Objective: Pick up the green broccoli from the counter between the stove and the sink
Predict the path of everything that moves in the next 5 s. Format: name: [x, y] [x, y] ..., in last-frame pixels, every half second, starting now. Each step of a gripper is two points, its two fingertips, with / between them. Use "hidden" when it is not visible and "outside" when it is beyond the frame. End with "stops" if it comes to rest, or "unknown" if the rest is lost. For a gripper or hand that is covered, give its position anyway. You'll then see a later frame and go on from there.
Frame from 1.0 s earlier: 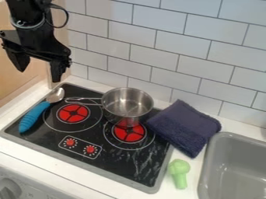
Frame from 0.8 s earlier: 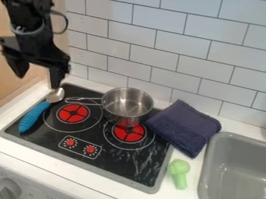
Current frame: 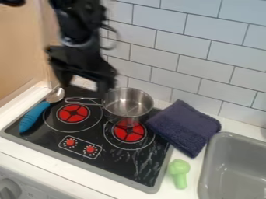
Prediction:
green toy broccoli: [179, 172] [179, 172] [179, 172] [179, 172] [179, 172] [177, 173] [175, 176] [165, 149] [140, 115] [114, 91] [87, 77]
black robot gripper: [65, 86]/[102, 98] [118, 119]/[153, 135] [160, 140]/[193, 157] [163, 148]/[195, 167] [163, 156]/[195, 177] [165, 164]/[189, 181] [165, 169]/[185, 186] [155, 143]/[176, 157] [130, 110]/[152, 122] [104, 87]/[124, 97] [79, 75]/[97, 83]

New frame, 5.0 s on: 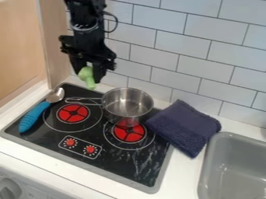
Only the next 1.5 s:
green toy broccoli: [87, 77] [74, 79] [73, 85] [73, 88]
black robot gripper: [79, 75]/[97, 83] [65, 77]/[83, 85] [65, 84]/[82, 90] [65, 86]/[82, 91]

